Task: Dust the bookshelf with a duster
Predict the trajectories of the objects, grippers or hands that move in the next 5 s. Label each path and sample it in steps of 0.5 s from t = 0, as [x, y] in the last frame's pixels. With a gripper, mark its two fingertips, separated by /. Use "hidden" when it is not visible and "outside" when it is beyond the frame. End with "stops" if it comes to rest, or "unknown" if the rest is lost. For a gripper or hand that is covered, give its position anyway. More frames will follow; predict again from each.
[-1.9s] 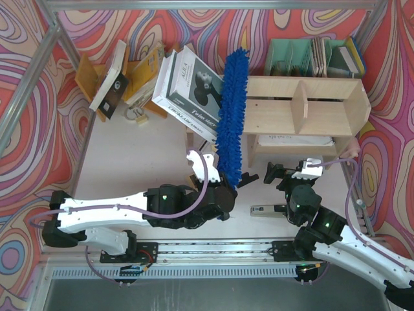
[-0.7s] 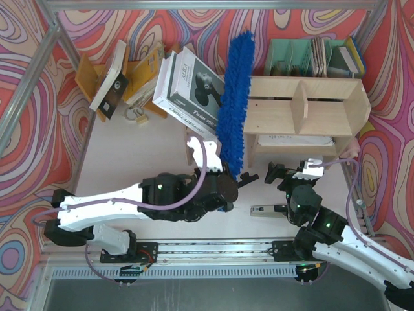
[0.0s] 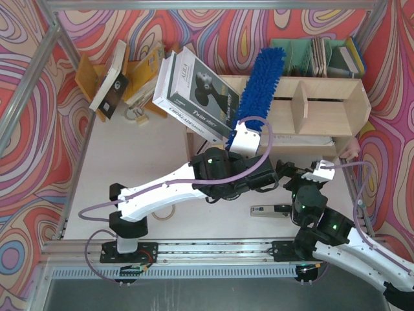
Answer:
blue microfiber duster: [256, 112] [283, 117] [263, 103] [252, 98] [263, 106] [266, 106] [255, 97] [271, 105] [287, 114] [297, 105] [307, 104]
robot's left gripper: [230, 175]/[237, 177] [244, 180]/[252, 183] [232, 171]/[239, 174] [216, 164]/[224, 167] [227, 168]/[234, 172] [245, 173]/[251, 177] [218, 162]/[225, 166] [213, 160]/[220, 164] [235, 167]/[242, 172] [251, 177]/[257, 183] [252, 153]/[258, 159]

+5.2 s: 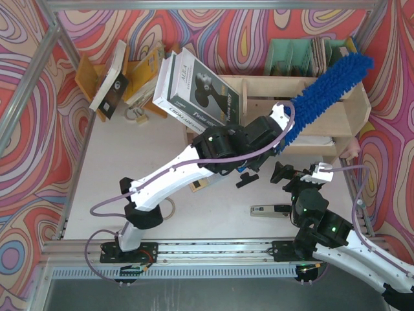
blue microfiber duster: [312, 108] [314, 114] [316, 112] [310, 99] [303, 102] [318, 124] [321, 125] [297, 99] [282, 125] [269, 146] [260, 150]
robot's left gripper: [257, 153]/[262, 158] [258, 153]/[263, 158] [266, 166]/[270, 172] [249, 144]/[254, 150] [246, 144]/[252, 149] [260, 159]/[265, 165] [260, 160]/[265, 166] [234, 143]/[242, 148] [234, 196]/[241, 201] [217, 211]/[224, 215] [218, 210]/[225, 214]

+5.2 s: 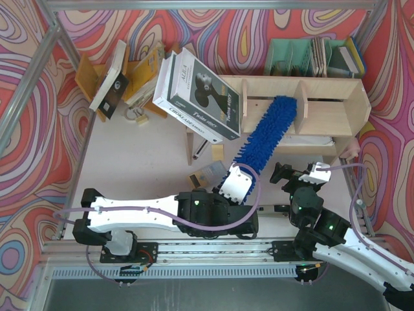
blue microfiber duster: [256, 152] [257, 153] [258, 154] [265, 140] [256, 149] [256, 141] [261, 145] [264, 147] [264, 149] [263, 150] [250, 139]
robot's left gripper: [221, 209]/[228, 213] [220, 207]/[226, 211] [223, 210]/[229, 214] [226, 200]/[233, 204] [221, 205]/[227, 209] [221, 200]/[228, 203] [224, 207]/[231, 211] [227, 212]/[234, 216] [213, 213]/[221, 216] [233, 209]/[240, 213] [220, 200]/[228, 203]

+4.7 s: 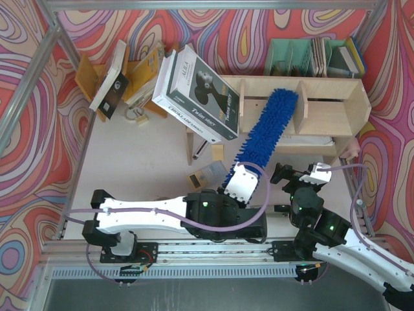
blue microfiber duster: [255, 150] [247, 133] [249, 137] [258, 146] [264, 139] [257, 154] [258, 160] [254, 175] [268, 179] [283, 173] [293, 162]
robot's left gripper: [226, 207]/[233, 211] [216, 196]/[224, 199] [219, 203]/[227, 206] [225, 207]/[232, 210] [229, 201]/[236, 205] [223, 211]/[229, 215] [223, 216]/[230, 220] [213, 229]/[220, 234] [210, 233]/[216, 239] [229, 225]/[235, 232] [246, 208]/[251, 213]
robot's right gripper: [279, 164]/[302, 170] [279, 164]/[302, 170] [279, 164]/[302, 170] [279, 164]/[303, 170] [280, 162]/[304, 169] [282, 160]/[305, 167] [291, 158]/[313, 168] [305, 151]/[326, 165] [317, 137]/[339, 151] [320, 123]/[343, 137] [322, 114]/[347, 127]

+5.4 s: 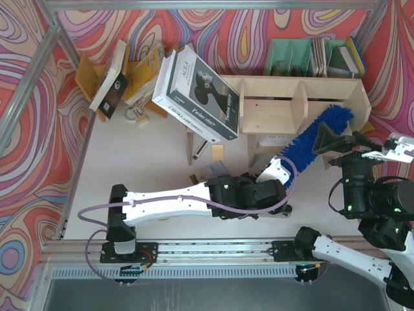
blue microfiber duster: [301, 152] [305, 152] [304, 150] [305, 150] [305, 149] [306, 152] [311, 149] [304, 157] [302, 153] stops
robot's left gripper: [254, 200]/[259, 205] [258, 196]/[263, 202] [258, 197]/[264, 202] [256, 194]/[262, 199] [259, 187]/[265, 192] [262, 199]/[268, 204] [263, 199]/[268, 204] [255, 202]/[261, 208] [255, 195]/[261, 200] [263, 199]/[271, 204] [269, 203]/[276, 207]
robot's right gripper: [323, 123]/[352, 129] [320, 128]/[352, 130] [330, 126]/[362, 131] [333, 126]/[364, 133] [336, 126]/[366, 133] [336, 123]/[365, 131] [335, 124]/[364, 133] [334, 124]/[361, 134] [327, 124]/[355, 133] [326, 127]/[353, 136] [330, 127]/[354, 139]

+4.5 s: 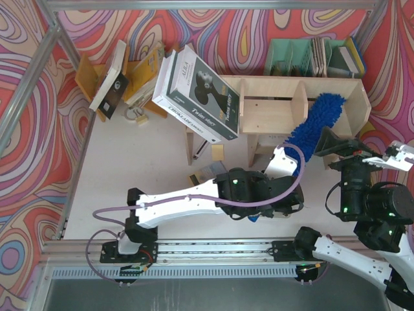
blue microfiber duster: [301, 148] [301, 150] [305, 150] [306, 151] [302, 152] [306, 143] [308, 145] [308, 150] [288, 131] [260, 104] [240, 87]
robot's left gripper: [264, 200]/[271, 204] [269, 203]/[276, 207] [268, 203]/[275, 206] [276, 205]/[283, 209] [264, 200]/[272, 204] [270, 197]/[277, 201] [271, 198]/[278, 202] [271, 202]/[278, 206] [258, 178]/[266, 182] [218, 160]/[226, 164] [202, 161]/[210, 165]
robot's right gripper: [327, 127]/[353, 137] [330, 127]/[354, 139] [330, 128]/[353, 141] [334, 130]/[357, 143] [334, 130]/[357, 143] [332, 131]/[355, 143] [332, 131]/[355, 144] [331, 131]/[353, 144] [337, 130]/[357, 143] [308, 132]/[333, 142] [292, 133]/[319, 142]

